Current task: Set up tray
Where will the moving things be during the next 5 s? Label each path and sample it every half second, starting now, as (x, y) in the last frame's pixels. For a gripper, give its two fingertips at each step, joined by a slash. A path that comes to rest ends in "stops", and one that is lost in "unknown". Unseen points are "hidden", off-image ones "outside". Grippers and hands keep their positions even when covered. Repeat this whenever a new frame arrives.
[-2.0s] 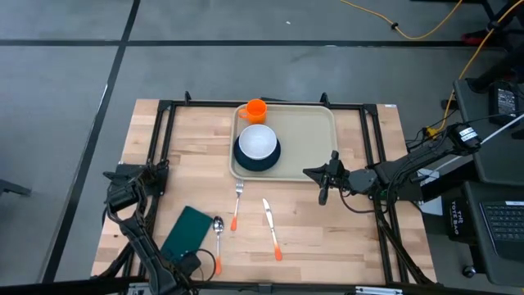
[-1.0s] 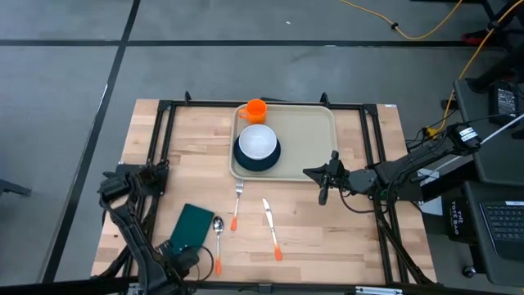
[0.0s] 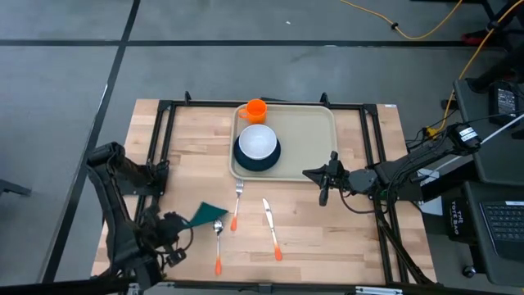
dark green napkin: (199, 217) (216, 211) (235, 201) (255, 196) (271, 182) (279, 167) (280, 158) (281, 152) stops
robot's left gripper: (179, 227)/(179, 228) (201, 211)/(201, 211) (223, 191)/(223, 191) (248, 190)/(248, 190) (266, 172)/(266, 172) (276, 155)/(276, 155) (277, 146)/(277, 146) (278, 141)/(278, 141) (279, 142)/(279, 142) stops
robot's right gripper: (303, 173)/(303, 172) (303, 173)/(303, 173) (302, 173)/(302, 173) (301, 183)/(301, 183) (301, 171)/(301, 170) (299, 161)/(299, 159) (293, 158)/(293, 156) (283, 155)/(286, 144) (279, 153)/(283, 141) stops

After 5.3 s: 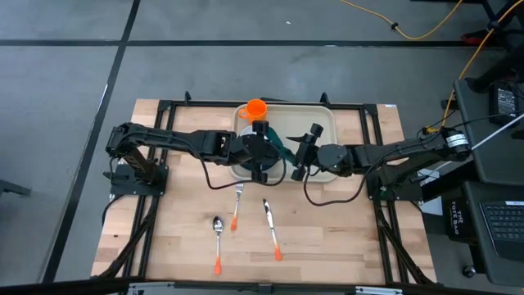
dark green napkin: (282, 150) (284, 157) (284, 152) (290, 149) (300, 142) (310, 130) (313, 130) (312, 137) (312, 144) (311, 152) (311, 156)
robot's left gripper: (280, 150)/(280, 150) (280, 151)/(280, 151) (280, 152)/(280, 153) (280, 153)/(280, 155) (270, 161)/(270, 164) (267, 170)/(267, 170) (263, 169)/(263, 169) (263, 170)/(263, 170) stops
robot's right gripper: (282, 148)/(287, 137) (281, 151)/(284, 142) (283, 148)/(284, 147) (293, 145)/(293, 145) (301, 139)/(301, 139) (306, 122)/(306, 122) (302, 119)/(302, 119) (304, 137)/(304, 137) (304, 151)/(303, 151) (301, 160)/(301, 160) (302, 163)/(302, 161)

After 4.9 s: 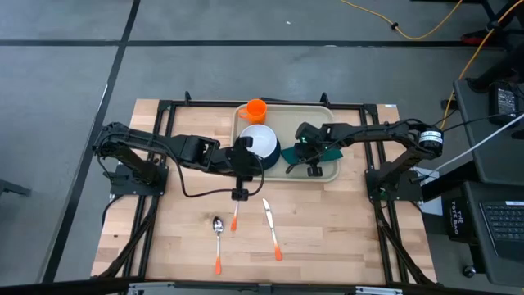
robot's left gripper: (263, 172)/(263, 172) (263, 173)/(263, 174) (261, 173)/(261, 174) (258, 175)/(258, 175) (245, 170)/(245, 170) (243, 164)/(243, 164) stops
robot's right gripper: (302, 162)/(302, 160) (300, 168)/(300, 164) (300, 169)/(300, 160) (306, 164)/(306, 156) (294, 169)/(295, 161) (292, 174)/(292, 166) (292, 180)/(292, 173) (290, 178)/(291, 170) (292, 176)/(292, 168) (301, 166)/(303, 158) (316, 152)/(319, 146)

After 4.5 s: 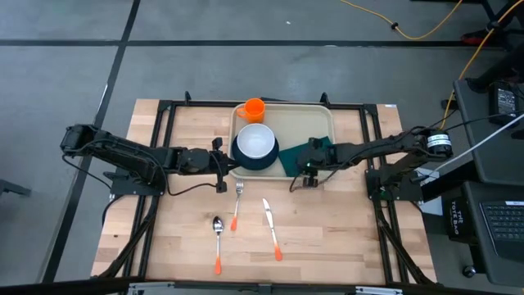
robot's right gripper: (301, 166)/(303, 158) (316, 152)/(319, 146) (322, 143)/(326, 138) (324, 143)/(324, 142) (323, 144)/(323, 144) (320, 131)/(320, 131) (315, 129)/(315, 129) (304, 147)/(304, 147) (298, 156)/(299, 154) (297, 167)/(297, 159) (295, 170)/(295, 162)

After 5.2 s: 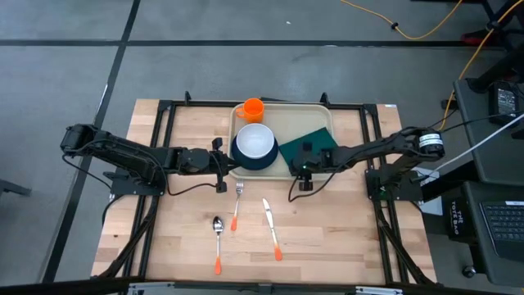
robot's right gripper: (293, 171)/(293, 163) (291, 174)/(291, 166) (290, 171)/(290, 163) (288, 171)/(288, 163) (289, 169)/(290, 162) (290, 166)/(290, 166) (297, 160)/(296, 160) (295, 156)/(295, 156) (306, 168)/(306, 167) (312, 169)/(312, 167) (315, 169)/(313, 161)

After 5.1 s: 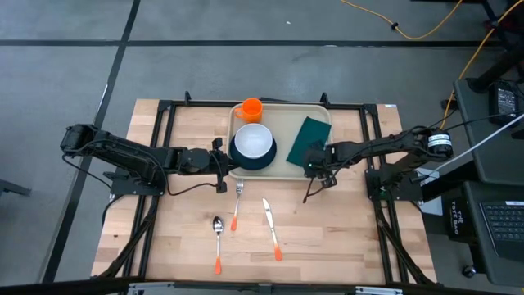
robot's right gripper: (316, 169)/(314, 161) (310, 151)/(311, 144) (313, 137)/(313, 137) (314, 132)/(314, 132) (306, 132)/(306, 132) (301, 132)/(301, 132) (300, 133)/(300, 133) (296, 137)/(296, 137) (294, 135)/(294, 135) (301, 130)/(301, 130) (301, 158)/(301, 158)

